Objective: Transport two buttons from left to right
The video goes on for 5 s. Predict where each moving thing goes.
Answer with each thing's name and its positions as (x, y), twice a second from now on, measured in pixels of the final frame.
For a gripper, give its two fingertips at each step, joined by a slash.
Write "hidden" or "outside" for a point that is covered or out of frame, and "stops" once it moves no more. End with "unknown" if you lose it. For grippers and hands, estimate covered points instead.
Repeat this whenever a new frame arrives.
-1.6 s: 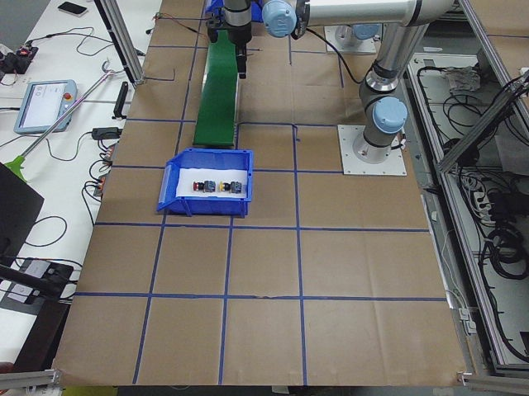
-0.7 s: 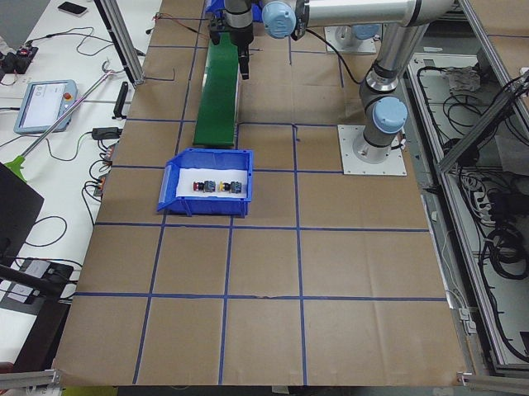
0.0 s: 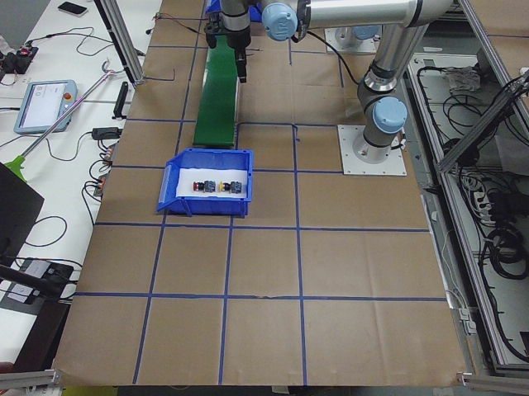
yellow-capped push button: (231, 187) (231, 187) (231, 187) (231, 187) (231, 187) (231, 187) (229, 186) (228, 185) (225, 177) (219, 160) (214, 137)
robot's left gripper: (242, 86)/(240, 68) (237, 118)/(236, 98) (232, 156)/(233, 134) (225, 174)/(227, 151) (226, 185)/(228, 164) (231, 193)/(232, 173) (232, 195)/(234, 175) (232, 194)/(232, 181) (227, 185)/(228, 176) (221, 166)/(222, 156) (215, 143)/(215, 133)

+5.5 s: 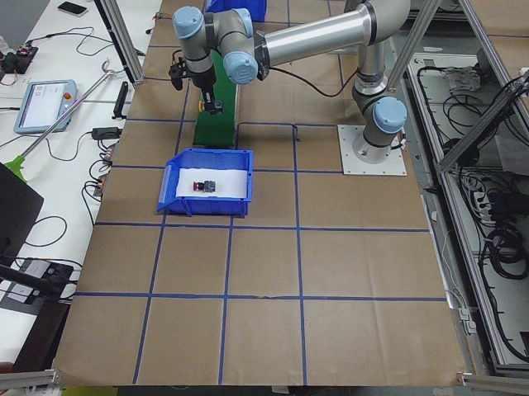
yellow-capped push button: (211, 106) (213, 108) (215, 110) (217, 108) (217, 105) (217, 101) (218, 97) (218, 92) hidden hidden hidden
robot's left gripper: (215, 109)/(214, 102) (214, 108)/(212, 101) (218, 116)/(216, 109) (216, 114)/(212, 100) (214, 97)/(210, 81) (212, 83)/(209, 66) (207, 103)/(205, 84) (205, 142)/(204, 120) (205, 163)/(205, 141) (206, 180)/(207, 158) (207, 190)/(207, 170)

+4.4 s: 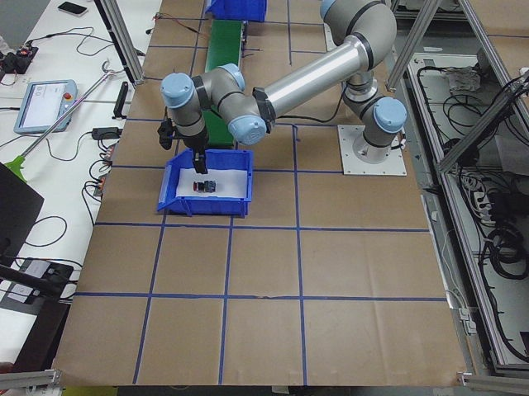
yellow-capped push button: hidden hidden hidden (220, 78) (220, 74) (221, 70) (221, 67) hidden hidden hidden hidden
red-capped push button: (204, 186) (204, 186) (204, 186) (204, 186) (203, 186) (204, 176) (207, 161) (209, 137) (212, 112) (214, 97) (215, 105)
robot's left gripper: (206, 174)/(206, 152) (207, 188)/(207, 168) (207, 194)/(207, 174) (208, 196)/(208, 177) (208, 193)/(208, 183) (205, 185)/(205, 176) (214, 163)/(214, 153) (215, 139)/(215, 130) (215, 110)/(215, 102) (219, 100)/(218, 93) (220, 108)/(219, 101)
robot's right gripper: outside outside outside outside outside outside outside (252, 1)/outside (240, 10)/outside (230, 20)/(232, 9) (230, 22)/(231, 11)

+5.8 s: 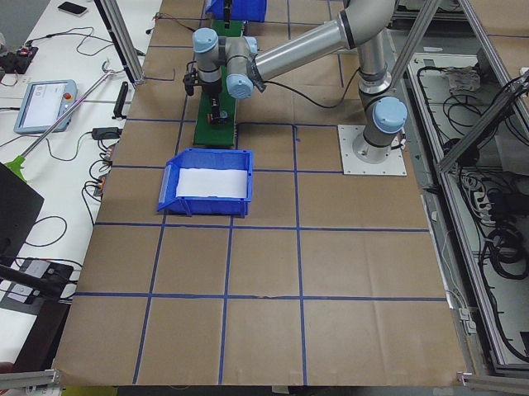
red-capped push button: (217, 117) (218, 113) (218, 109) (218, 105) (219, 101) (219, 97) (220, 94) (221, 90) (221, 86) (221, 82) (222, 78)
robot's left gripper: (218, 120)/(216, 108) (217, 111)/(215, 95) (231, 93)/(231, 77) (243, 77)/(244, 61) (245, 75)/(245, 58) (244, 74)/(243, 58) stops
robot's right gripper: (228, 28)/(229, 17) (222, 33)/(224, 22) (223, 39)/(225, 28) (225, 46)/(227, 35) (224, 43)/(225, 37) (225, 12)/(227, 7) outside outside outside (245, 3)/outside (248, 6)/(248, 2)

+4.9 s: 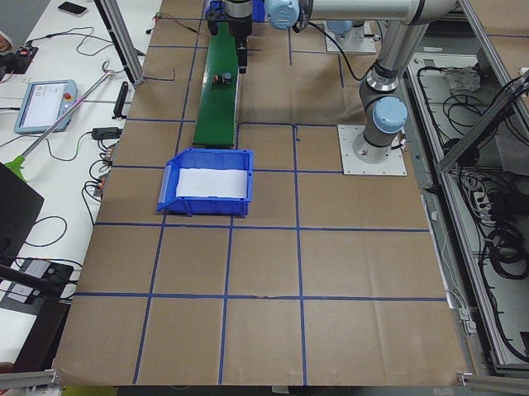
red-capped push button: (222, 78) (222, 75) (222, 72) (223, 69) (223, 65) (223, 62) (224, 58) (224, 55) (224, 52) (225, 49) (225, 46)
robot's right gripper: (247, 6)/(248, 2) (248, 6)/(249, 2) outside outside outside outside outside outside outside outside (228, 11)/(228, 1)

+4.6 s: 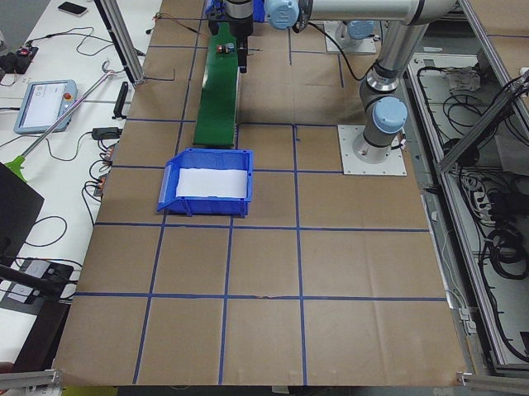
robot's right gripper: outside (227, 16)/(227, 6) (223, 30)/(225, 20) (223, 36)/(225, 26) (224, 41)/(226, 31) (228, 41)/(228, 35) (231, 24)/(231, 19) outside outside outside (226, 2)/outside

